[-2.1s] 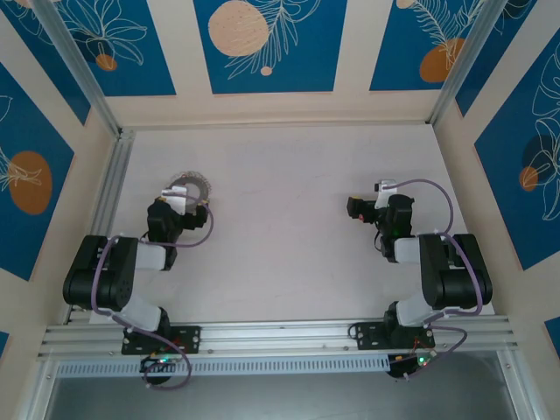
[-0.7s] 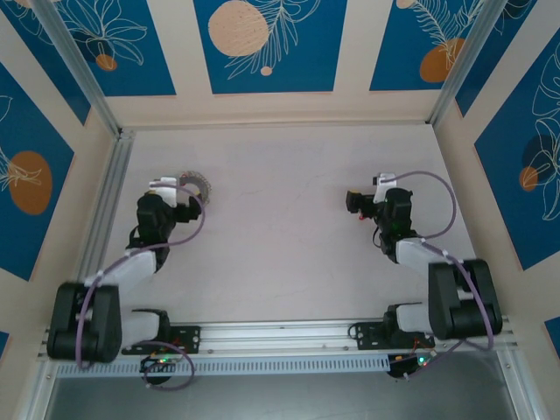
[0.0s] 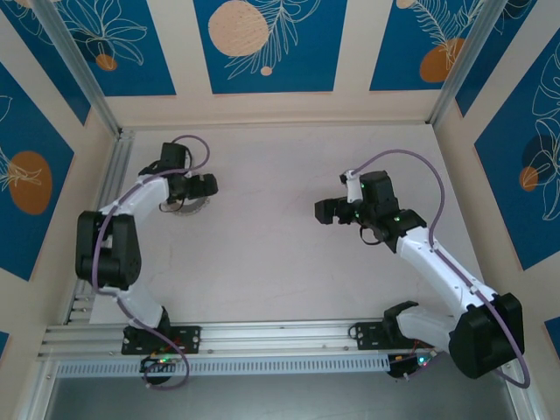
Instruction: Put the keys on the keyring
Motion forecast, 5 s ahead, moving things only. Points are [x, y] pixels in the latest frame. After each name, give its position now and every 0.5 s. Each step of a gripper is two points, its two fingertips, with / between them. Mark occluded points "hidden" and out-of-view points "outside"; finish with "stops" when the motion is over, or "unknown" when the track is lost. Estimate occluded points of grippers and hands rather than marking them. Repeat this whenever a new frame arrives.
metal disc with keyrings: [187, 193] [186, 193] [191, 199] [226, 226] [267, 266] stops
robot's left gripper: [185, 195]/[213, 189] [193, 196]/[220, 191] [204, 204]/[230, 202] [242, 232]/[269, 230] [257, 249]/[281, 247] [257, 239]/[271, 241] [254, 244]/[268, 247] stops
robot's right gripper: [319, 207]/[346, 201] [312, 208]/[339, 201] [327, 194]/[355, 186] [338, 193]/[366, 187] [327, 225]/[347, 223] [303, 280]/[314, 278] [290, 270]/[298, 269] [290, 272]/[299, 271] [287, 269]/[293, 268] [289, 271]/[294, 270] [292, 283]/[304, 278]

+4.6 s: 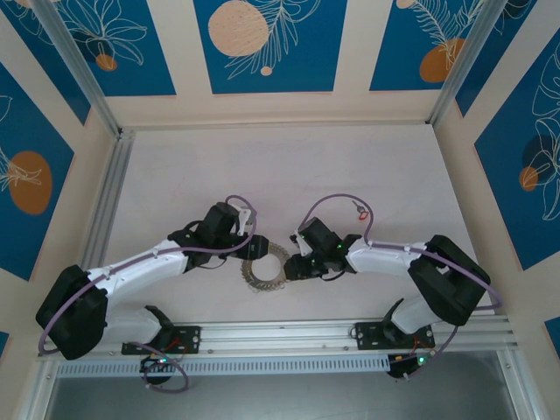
robot's left gripper: [253, 244]/[267, 246] [252, 244]/[266, 246] [249, 246]/[263, 249] [243, 249]/[257, 252] [236, 249]/[249, 251] [233, 250]/[247, 252] [231, 247]/[244, 248] [230, 246]/[243, 248] [227, 249]/[239, 251] [235, 249]/[240, 253] [249, 247]/[251, 254]
robot's right gripper: [287, 274]/[295, 272] [293, 281]/[306, 274] [286, 288]/[294, 278] [281, 289]/[285, 282] [277, 284]/[280, 278] [279, 290]/[288, 275] [279, 287]/[284, 277] [280, 279]/[280, 278] [269, 271]/[269, 270] [274, 257]/[274, 257] [271, 251]/[271, 251]

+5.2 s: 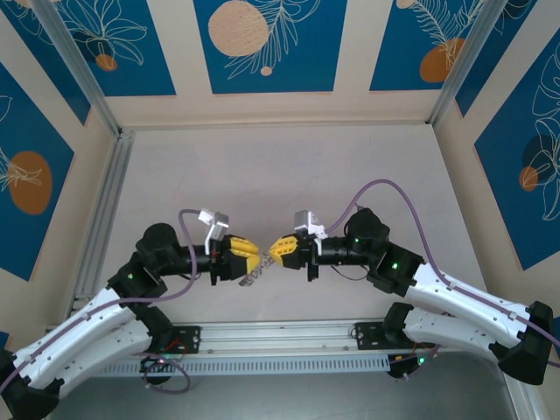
metal disc with keyrings: [262, 266] [261, 276] [270, 273] [275, 270] [269, 271] [263, 272] [260, 268] stops
key with red tag: [361, 211] [361, 211] [361, 211] [361, 211] [361, 211] [361, 211] [361, 211] [361, 211] [355, 209] [348, 209] [338, 217]
robot's left gripper: [258, 250]/[259, 258] [266, 255]/[267, 259] [269, 258]/[269, 258] [269, 257]/[269, 257] [267, 258]/[267, 258] [264, 255]/[264, 255] [259, 253]/[259, 253] [259, 254]/[259, 254] [256, 252]/[256, 252] stops
robot's right gripper: [270, 252]/[270, 251] [271, 254]/[271, 253] [271, 253]/[271, 252] [271, 253]/[271, 252] [277, 256]/[278, 244] [331, 210]/[359, 209] [366, 207]/[384, 216] [360, 209]/[370, 214] [349, 209]/[358, 212] [347, 209]/[356, 211] [349, 208]/[349, 208]

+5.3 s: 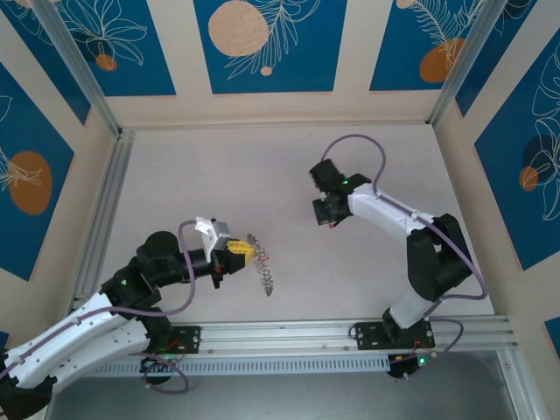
key with red tag: [332, 221] [316, 254] [315, 251] [314, 248] [313, 248] [313, 249] [312, 252] [310, 252] [310, 251] [304, 254] [289, 259]
robot's right gripper: [330, 213]/[331, 213] [314, 251]/[320, 248] [317, 250]/[327, 248] [303, 240]/[318, 236] [299, 244]/[314, 239] [300, 246]/[314, 242] [299, 253]/[312, 249] [303, 250]/[311, 247] [308, 246]/[309, 246] [311, 248]/[311, 248] [292, 255]/[292, 255]

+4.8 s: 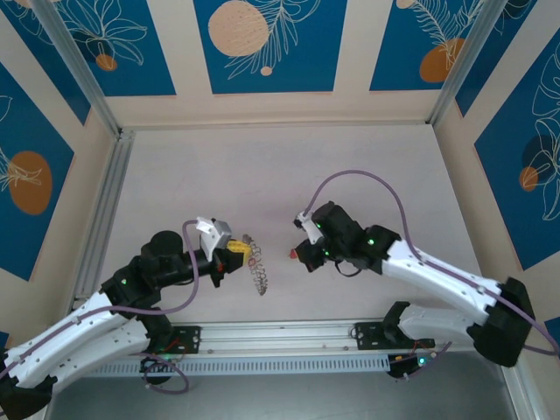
metal disc with keyrings: [255, 264] [253, 266] [257, 274] [260, 281] [262, 285] stops
key with red tag: [295, 255] [281, 265] [278, 269] [276, 274] [274, 277] stops
robot's left gripper: [250, 249]/[250, 249] [249, 251]/[249, 251] [250, 264]/[250, 264] [260, 268]/[260, 268] [261, 271]/[261, 271] stops
robot's right gripper: [298, 251]/[299, 251] [285, 265]/[285, 264] [283, 265]/[283, 265] [281, 270]/[281, 270] [278, 274]/[278, 273] stops

